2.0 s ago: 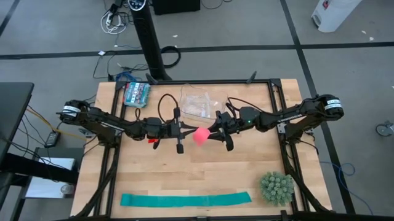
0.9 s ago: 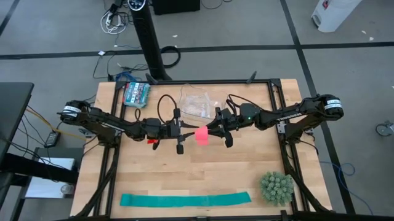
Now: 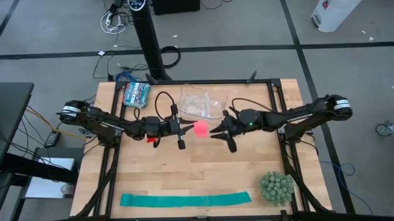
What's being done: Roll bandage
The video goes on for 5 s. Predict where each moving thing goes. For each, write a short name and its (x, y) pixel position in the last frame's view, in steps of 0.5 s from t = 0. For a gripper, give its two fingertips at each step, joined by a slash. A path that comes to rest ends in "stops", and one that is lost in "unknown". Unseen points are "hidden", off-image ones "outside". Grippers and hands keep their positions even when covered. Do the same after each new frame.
robot's right gripper: (211, 137)/(210, 133) (206, 136)/(206, 132) (203, 133)/(203, 133) (203, 116)/(203, 116) (199, 125)/(199, 125) (199, 131)/(199, 129) (200, 135)/(199, 127) (201, 133)/(200, 126) (207, 126)/(207, 119) (205, 130)/(205, 123) (201, 129)/(201, 122)

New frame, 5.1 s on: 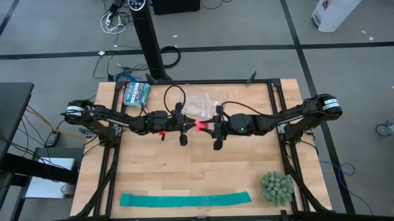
robot's right gripper: (200, 129)/(200, 123) (203, 120)/(203, 119) (204, 119)/(204, 119) (203, 132)/(203, 132) (204, 130)/(204, 129) (207, 140)/(207, 137) (206, 125)/(206, 123) (205, 128)/(205, 126) (208, 127)/(210, 123) stops

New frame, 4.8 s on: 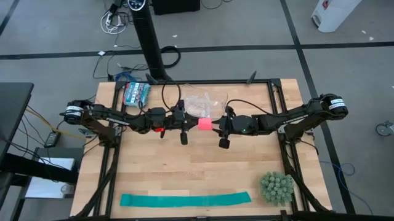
robot's left gripper: (203, 119)/(203, 121) (203, 119)/(203, 120) (203, 119)/(203, 120) (203, 119)/(203, 120) (203, 121)/(203, 123) (203, 118)/(203, 119) (200, 104)/(201, 105) (202, 107)/(202, 108) (203, 115)/(203, 116) (204, 122)/(204, 123) (203, 125)/(203, 126)
robot's right gripper: (210, 128)/(210, 123) (207, 131)/(208, 126) (208, 135)/(208, 130) (208, 130)/(208, 130) (211, 112)/(211, 112) (210, 118)/(210, 118) (212, 144)/(212, 144) (212, 149)/(212, 149) (210, 124)/(210, 124) (208, 113)/(208, 113) (208, 108)/(208, 108)

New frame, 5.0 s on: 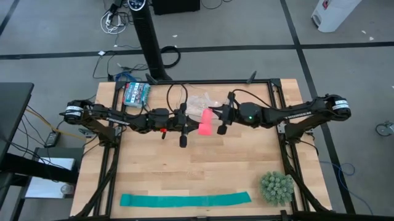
robot's left gripper: (203, 125)/(203, 126) (203, 125)/(203, 127) (203, 125)/(203, 126) (205, 121)/(205, 123) (205, 117)/(205, 118) (205, 116)/(205, 117) (205, 116)/(205, 117) (205, 116)/(205, 117) (204, 114)/(205, 116) (204, 115)/(205, 117) (205, 119)/(205, 120)
robot's right gripper: (208, 108)/(208, 108) (209, 115)/(209, 115) (208, 120)/(208, 120) (208, 118)/(208, 118) (207, 123)/(207, 123) (208, 130)/(208, 130) (208, 131)/(208, 125) (208, 132)/(208, 125) (206, 127)/(206, 121) (201, 127)/(201, 122) (201, 132)/(202, 126)

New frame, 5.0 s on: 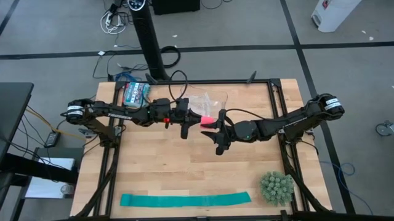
pink bandage: (207, 122) (207, 121) (207, 121) (206, 122) (205, 126) (190, 131) (179, 136) (177, 138) (176, 142) (169, 146) (165, 144)
robot's left gripper: (205, 119)/(205, 120) (205, 120)/(205, 121) (205, 119)/(205, 120) (205, 117)/(205, 118) (203, 122)/(203, 124) (188, 127)/(188, 128) (177, 134)/(177, 135) (178, 132)/(176, 139) (179, 132)/(178, 140) (167, 139)/(164, 146) (164, 138)/(162, 146)
robot's right gripper: (201, 132)/(202, 126) (202, 135)/(202, 130) (202, 134)/(202, 129) (204, 133)/(204, 128) (206, 139)/(206, 134) (208, 136)/(209, 131) (205, 130)/(206, 125) stops

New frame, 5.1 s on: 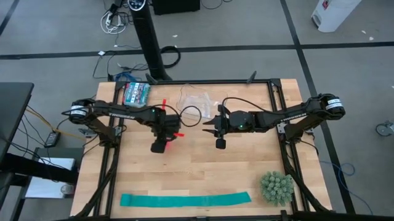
robot's left gripper: (166, 138)/(164, 145) (169, 129)/(167, 137) (189, 124)/(187, 132) (191, 123)/(190, 131) (179, 107)/(180, 115) (176, 108)/(179, 116) (177, 107)/(179, 115) (177, 107)/(179, 115) (177, 107)/(179, 115) (177, 108)/(179, 116) (181, 112)/(182, 120)
robot's right gripper: (203, 129)/(203, 124) (203, 129)/(203, 124) (205, 117)/(206, 113) (206, 107)/(208, 103) (201, 97)/(202, 93) (206, 102)/(207, 99) (206, 105)/(208, 102) (208, 101)/(209, 97) (206, 98)/(206, 98) (202, 99)/(202, 99) (202, 112)/(202, 112)

